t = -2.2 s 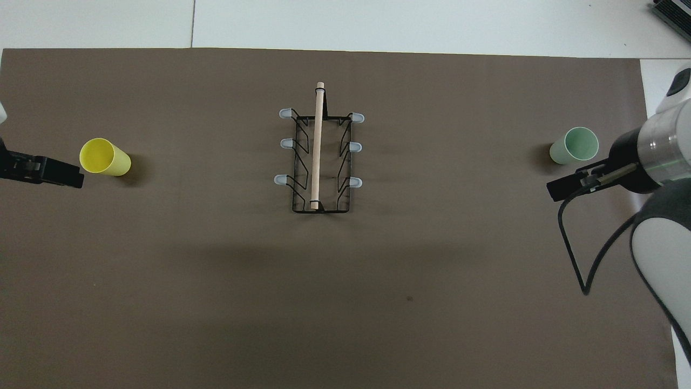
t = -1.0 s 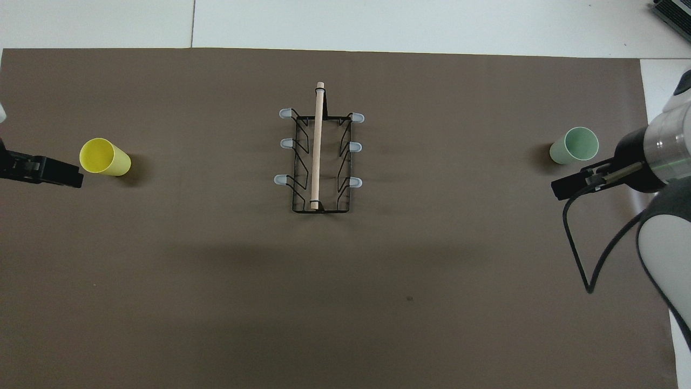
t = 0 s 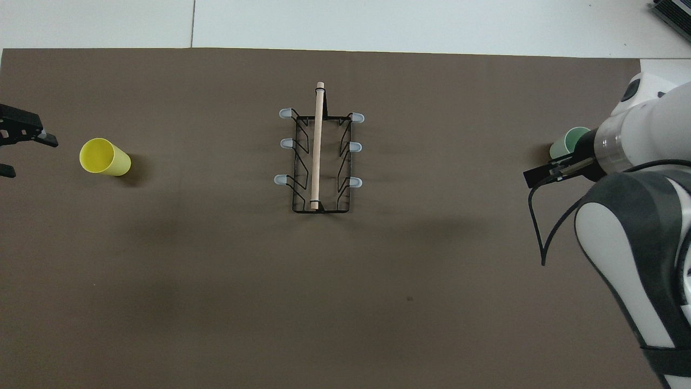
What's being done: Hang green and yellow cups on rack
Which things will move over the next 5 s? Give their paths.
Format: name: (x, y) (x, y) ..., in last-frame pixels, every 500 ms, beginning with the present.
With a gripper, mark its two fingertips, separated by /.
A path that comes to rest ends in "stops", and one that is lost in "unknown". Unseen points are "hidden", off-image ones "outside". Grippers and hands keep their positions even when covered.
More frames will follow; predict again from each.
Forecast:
yellow cup: (105, 158) (105, 158) (105, 158) (105, 158) (105, 158) (105, 158) (107, 156) (119, 146) (108, 131) (80, 107) (61, 100)
robot's left gripper: (47, 143)/(5, 171) (50, 131)/(27, 173) (44, 131)/(39, 174) (50, 136)/(56, 174) (82, 153)/(93, 186) (93, 145)/(108, 177) (102, 140)/(118, 172) (118, 132)/(132, 159) (105, 114)/(117, 142) (72, 84)/(85, 117) (72, 78)/(74, 115)
robot's right gripper: (578, 161)/(531, 178) (563, 153)/(521, 173) (566, 147)/(534, 179) (574, 139)/(557, 178) (585, 140)/(579, 182) (556, 135)/(571, 173) (547, 132)/(567, 166) (543, 135)/(563, 167) (550, 139)/(569, 171) (558, 138)/(580, 168) (569, 132)/(592, 162)

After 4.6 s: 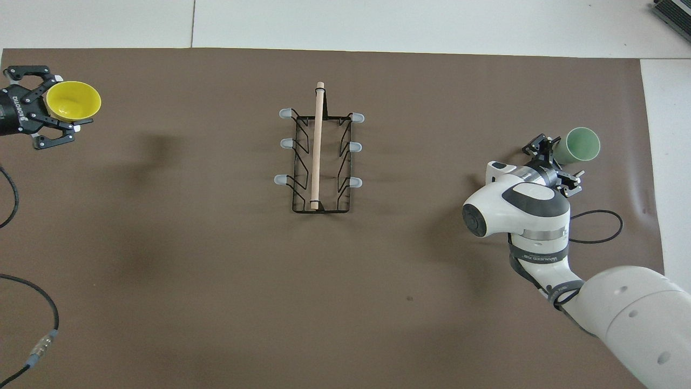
yellow cup: (74, 102) (61, 100) (133, 115) (216, 128) (263, 148) (276, 170) (282, 181) (290, 184) stops
green cup: (577, 146) (581, 146) (589, 149) (596, 145) (604, 144) (603, 150) (592, 158) (584, 161) (592, 164) (577, 166) (503, 158)
robot's left gripper: (65, 82)/(77, 117) (85, 79)/(82, 116) (154, 95)/(131, 124) (244, 112)/(216, 129) (280, 142)/(252, 152) (293, 161)/(265, 169) (293, 171)/(266, 178) (296, 174)/(257, 184) (278, 167)/(234, 175) (209, 162)/(160, 162) (136, 156)/(81, 150)
robot's right gripper: (559, 137)/(581, 167) (572, 132)/(595, 161) (577, 134)/(594, 156) (576, 134)/(591, 156) (595, 125)/(608, 149) (599, 135)/(607, 164) (588, 148)/(585, 179) (573, 149)/(567, 180) (584, 151)/(580, 186) (566, 154)/(560, 191) (482, 137)/(473, 173)

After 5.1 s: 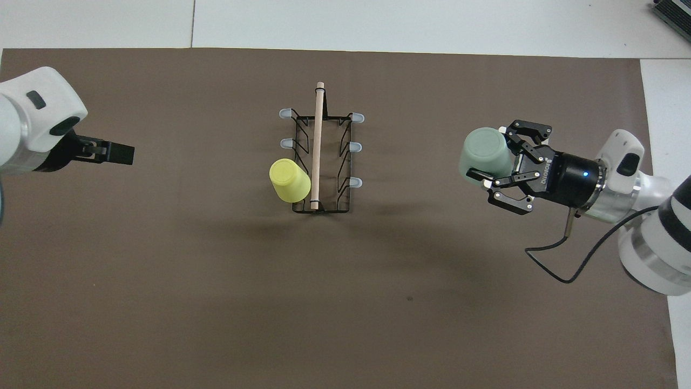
green cup: (488, 156) (417, 162) (379, 170) (356, 179) (349, 182) (351, 185) stops
robot's left gripper: (113, 154)/(56, 147) (71, 165)/(10, 153) (66, 170)/(6, 158) (69, 172)/(9, 160) (69, 172)/(9, 160) (72, 171)/(13, 161) (80, 170)/(22, 162) stops
robot's right gripper: (463, 134)/(452, 170) (408, 143)/(394, 176) (373, 154)/(357, 183) (353, 161)/(338, 189) (350, 165)/(334, 191) (349, 168)/(334, 194) (356, 166)/(335, 201) (357, 167)/(336, 201) (366, 170)/(347, 205) (395, 171)/(380, 207) (450, 158)/(442, 197)

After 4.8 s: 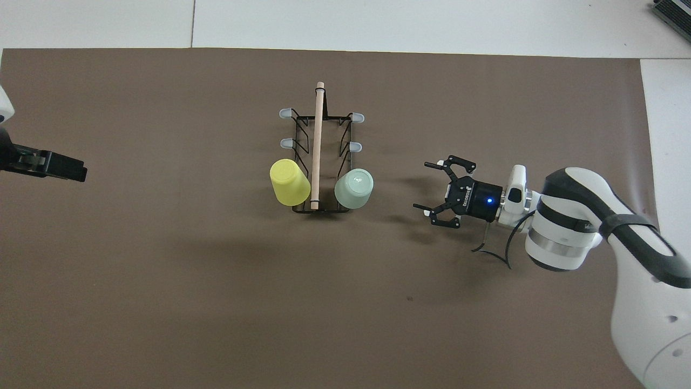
robot's right gripper: (420, 167)/(410, 205) (463, 157)/(455, 198) (494, 146)/(492, 189) (520, 145)/(515, 188) (572, 168)/(559, 210) (615, 153)/(581, 183) (630, 158)/(587, 178) (648, 167)/(599, 181) (642, 169)/(593, 182) (645, 169)/(595, 182) (637, 171)/(588, 185)

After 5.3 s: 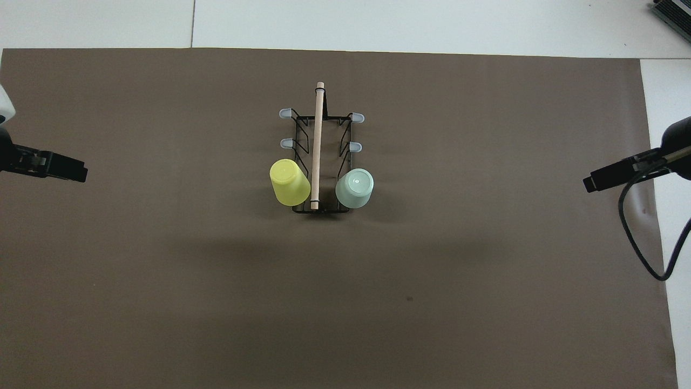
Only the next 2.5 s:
robot's right gripper: (638, 171)/(588, 185) (639, 171)/(589, 185) (640, 172)/(591, 186) (647, 171)/(596, 185) (661, 174)/(605, 182) (667, 166)/(610, 175)

